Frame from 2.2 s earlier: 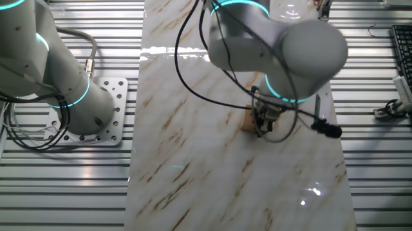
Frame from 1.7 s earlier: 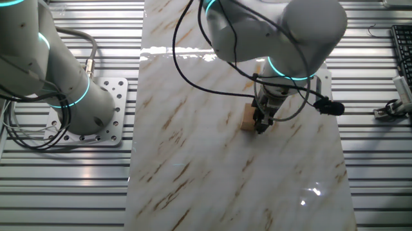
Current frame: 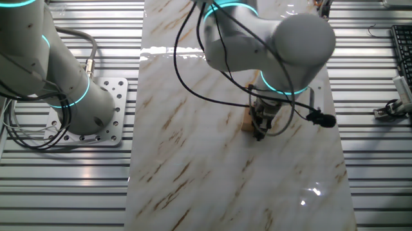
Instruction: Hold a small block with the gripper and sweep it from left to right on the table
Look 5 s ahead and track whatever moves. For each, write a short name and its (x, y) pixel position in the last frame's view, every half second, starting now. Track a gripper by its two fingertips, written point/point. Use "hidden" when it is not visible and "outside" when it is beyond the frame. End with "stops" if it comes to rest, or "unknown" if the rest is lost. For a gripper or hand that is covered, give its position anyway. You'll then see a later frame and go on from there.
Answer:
gripper: (260, 110)/(257, 134) (261, 106)/(258, 137) (262, 104)/(260, 134) (262, 103)/(260, 133) (262, 102)/(260, 133) (261, 105)/(260, 130) (260, 101)/(259, 128) (260, 97)/(261, 129) (257, 100)/(260, 125) (256, 98)/(260, 124) (255, 97)/(260, 123)

